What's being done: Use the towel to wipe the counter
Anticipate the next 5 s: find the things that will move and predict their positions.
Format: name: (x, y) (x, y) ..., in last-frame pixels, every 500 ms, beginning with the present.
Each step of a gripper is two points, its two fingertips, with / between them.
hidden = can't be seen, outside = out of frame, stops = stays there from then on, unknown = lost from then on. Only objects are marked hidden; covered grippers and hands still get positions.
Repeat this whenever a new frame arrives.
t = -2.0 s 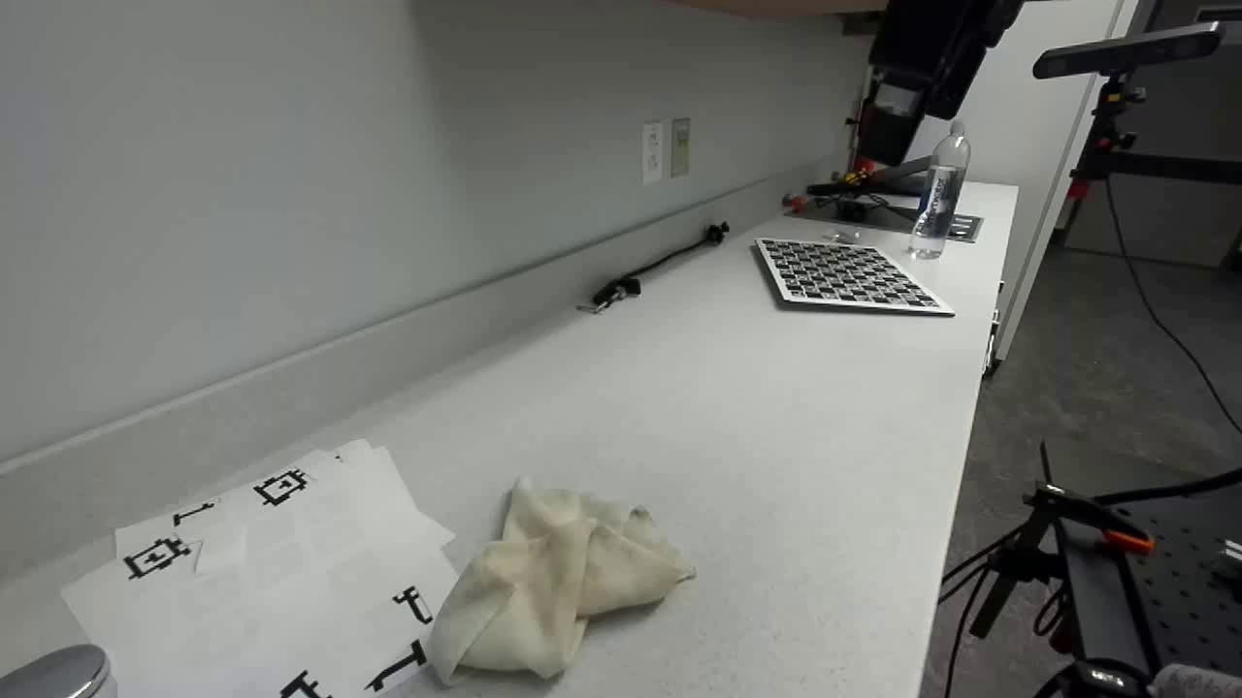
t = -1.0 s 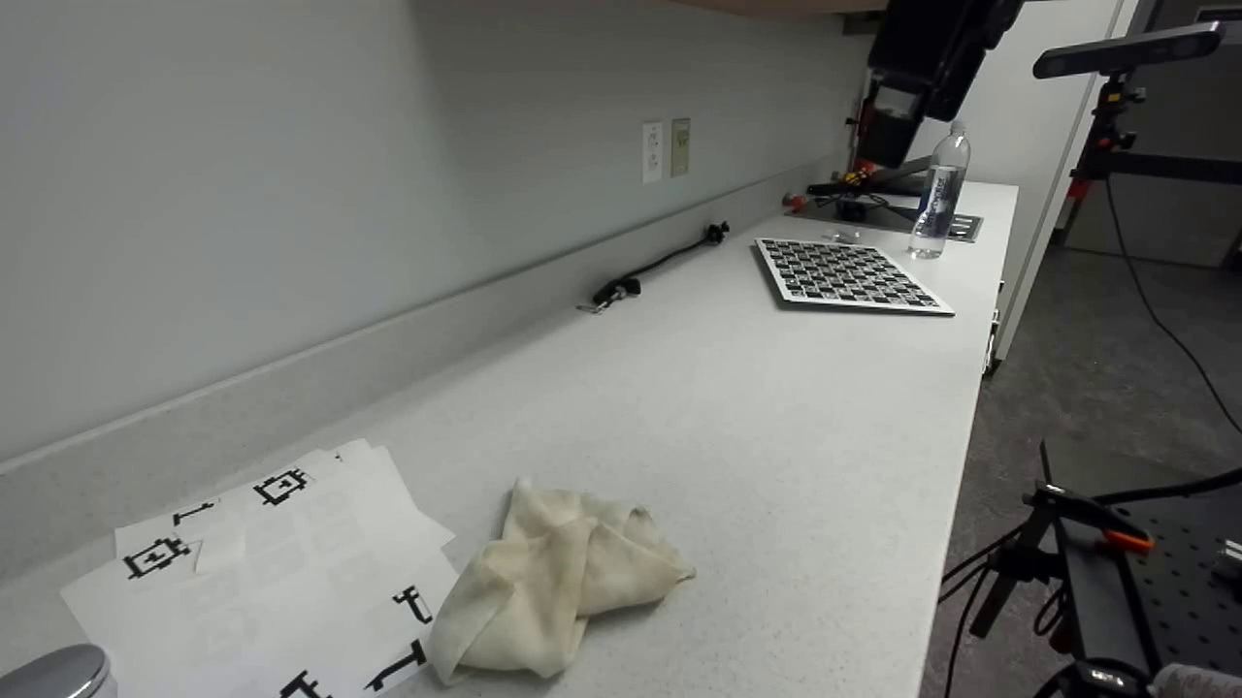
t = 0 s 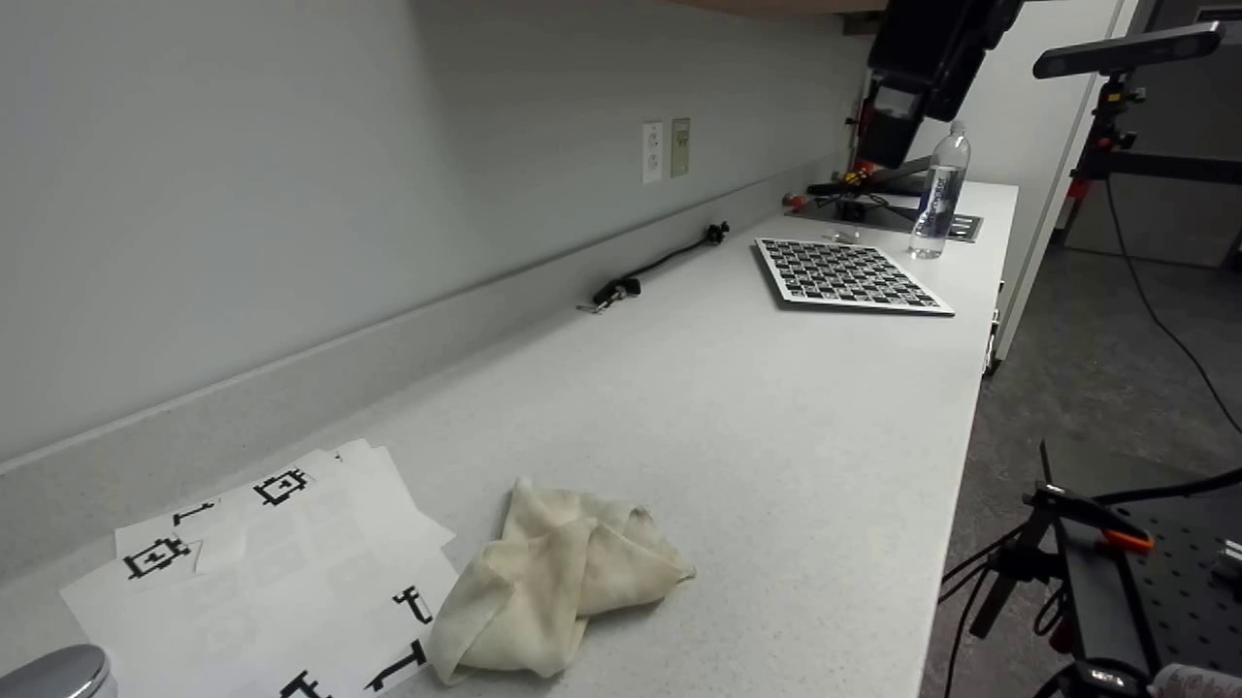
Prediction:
gripper: (931, 110)/(877, 152) (931, 110)/(877, 152) (931, 110)/(877, 152) (931, 110)/(877, 152) (931, 110)/(877, 152) (931, 110)/(877, 152) (931, 116)/(878, 157) (941, 146)/(899, 173) (730, 105)/(663, 96) (655, 132)/(580, 127) (650, 128)/(575, 121)

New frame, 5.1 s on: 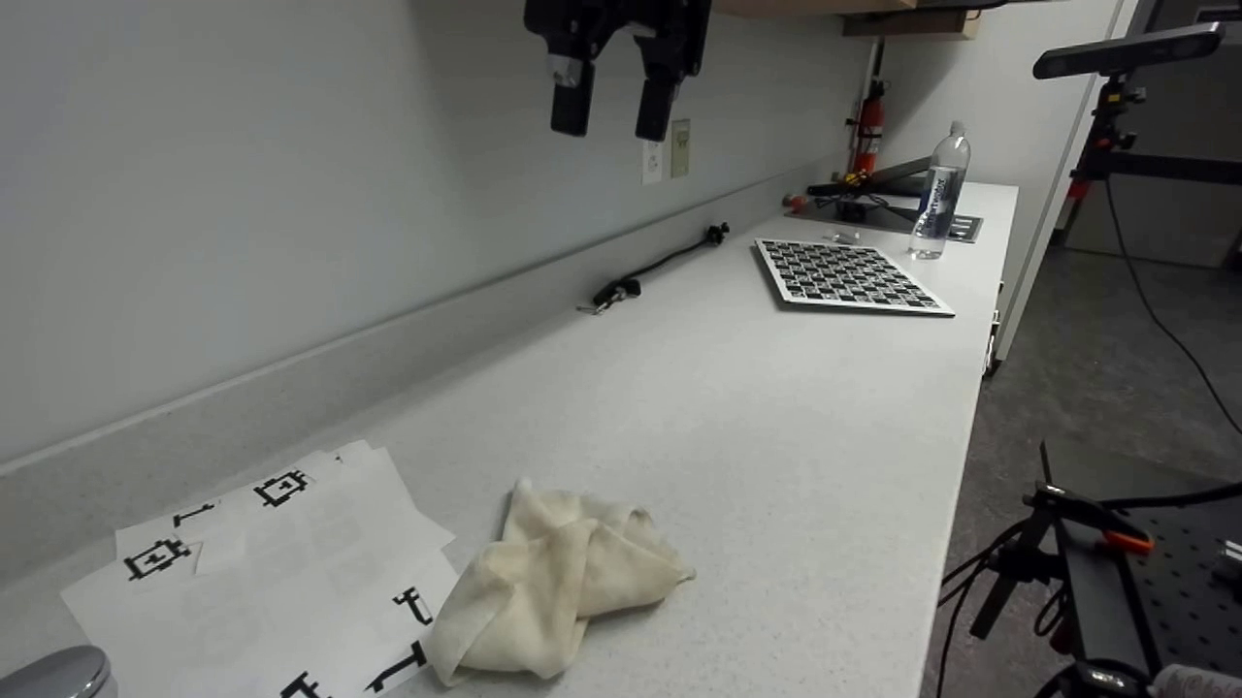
cream towel: (549, 580) (549, 580) (549, 580) (549, 580) (549, 580) (550, 580) (552, 582) (552, 582) (551, 571) (566, 538) (589, 512)
gripper: (647, 136)/(572, 131) (631, 254)/(559, 277) (618, 350)/(548, 393) (605, 420)/(535, 478) (611, 466)/(542, 536) (613, 473)/(549, 544) (598, 537)/(535, 611) (573, 554)/(528, 608) (551, 570)/(539, 585) (565, 541)/(555, 550) (603, 497)/(594, 504)

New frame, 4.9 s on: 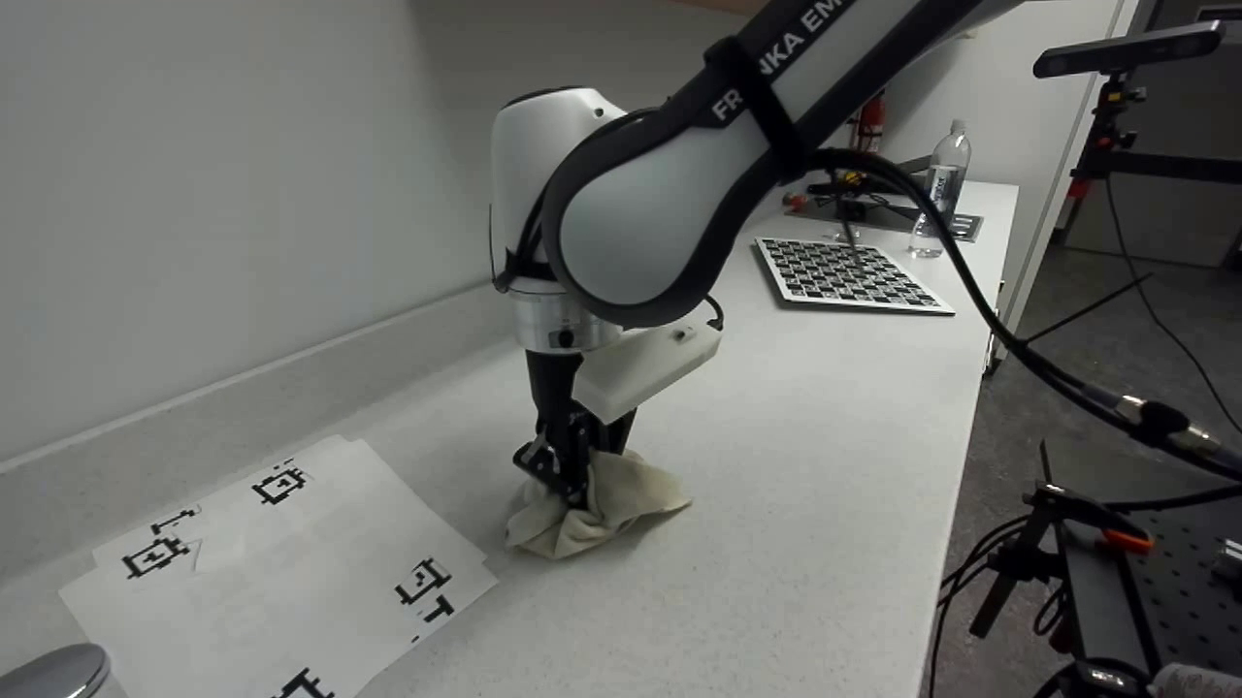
cream towel: (590, 500) (586, 545) (581, 589) (575, 628) (578, 611) (616, 527) (658, 487) (628, 560) (598, 634) (595, 598) (647, 504)
gripper: (593, 507)/(583, 514) (625, 482)/(615, 488) (605, 524)/(595, 532) (567, 645)/(557, 659) (569, 631)/(559, 645) (622, 522)/(613, 530) (672, 471)/(663, 476) (656, 510)/(647, 516) (598, 637)/(588, 650) (596, 600)/(587, 611) (647, 505)/(638, 511)

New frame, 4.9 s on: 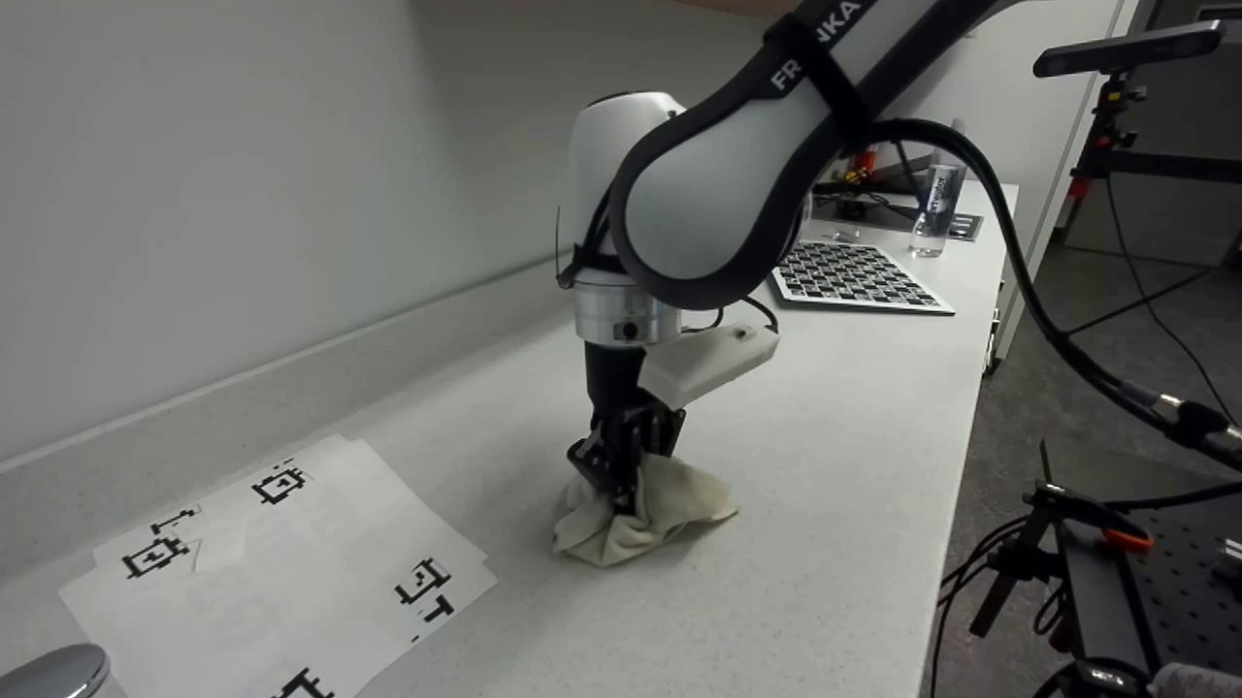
cream towel: (639, 510) (700, 463) (706, 473) (618, 620) (576, 636) (641, 554) (706, 471) (687, 508) (668, 544) (621, 571) (617, 508)
gripper: (638, 515)/(629, 521) (699, 470)/(690, 474) (704, 481)/(695, 486) (614, 625)/(605, 638) (578, 635)/(568, 649) (632, 517)/(622, 524) (704, 479)/(695, 483) (743, 510)/(734, 516) (694, 542)/(685, 550) (623, 571)/(614, 581) (619, 511)/(610, 518)

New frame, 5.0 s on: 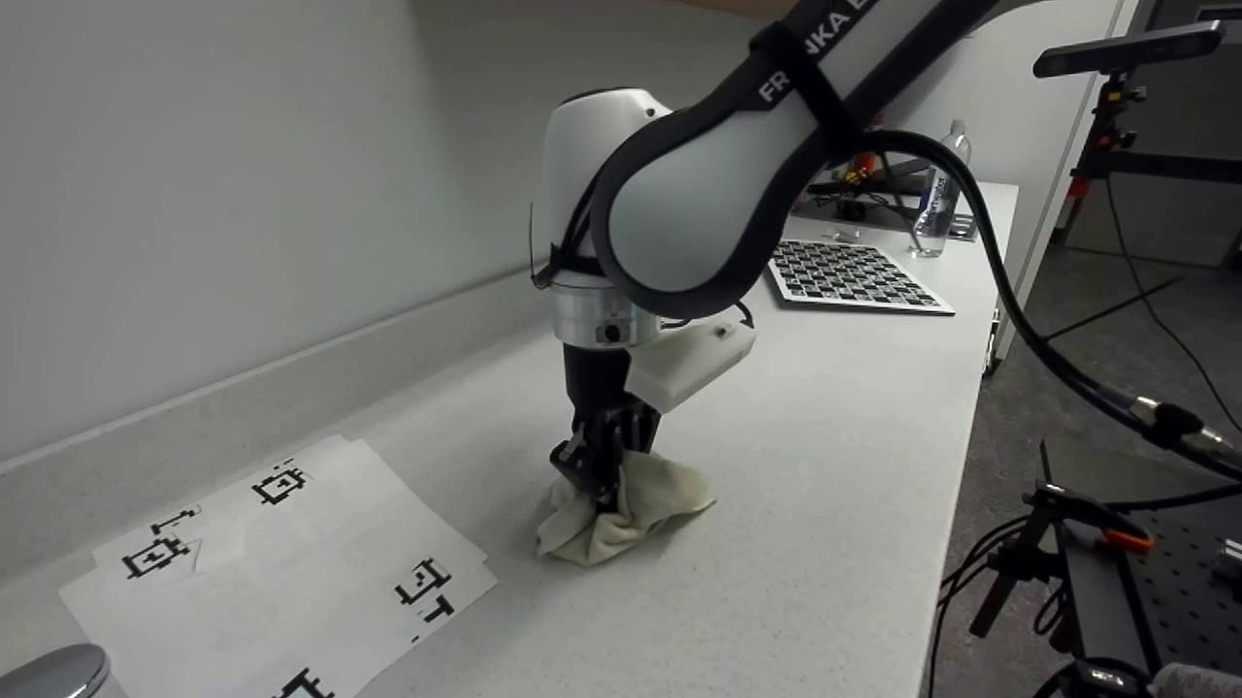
cream towel: (617, 508) (673, 463) (695, 496) (632, 593) (590, 554) (641, 508) (684, 501) (668, 547) (636, 546) stops
gripper: (619, 511)/(610, 518) (672, 465)/(664, 470) (693, 502)/(685, 508) (632, 592)/(623, 603) (592, 552)/(583, 562) (636, 485)/(628, 492) (693, 502)/(685, 509) (670, 558)/(661, 568) (629, 536)/(620, 546) (644, 506)/(611, 540) (681, 488)/(629, 551)

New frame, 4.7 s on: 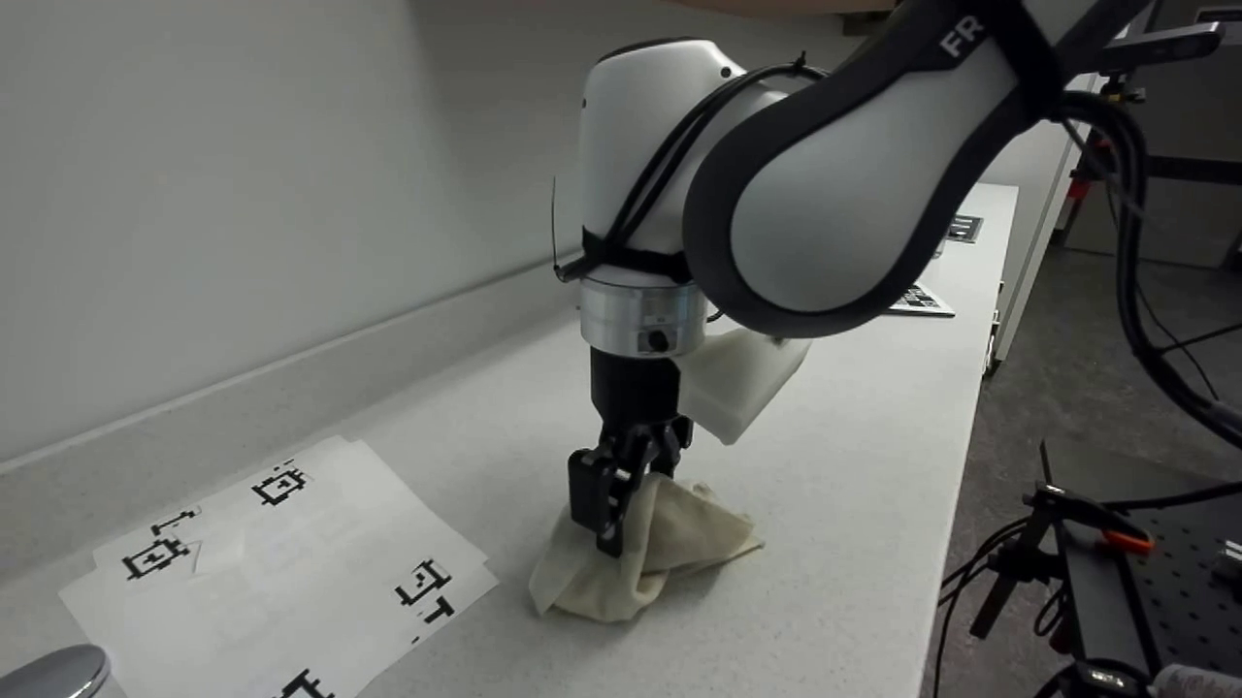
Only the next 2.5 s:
gripper: (656, 497)/(610, 547) (708, 484)/(661, 553) (797, 451)/(770, 535) (882, 407)/(882, 504) (889, 408)/(891, 506) unknown

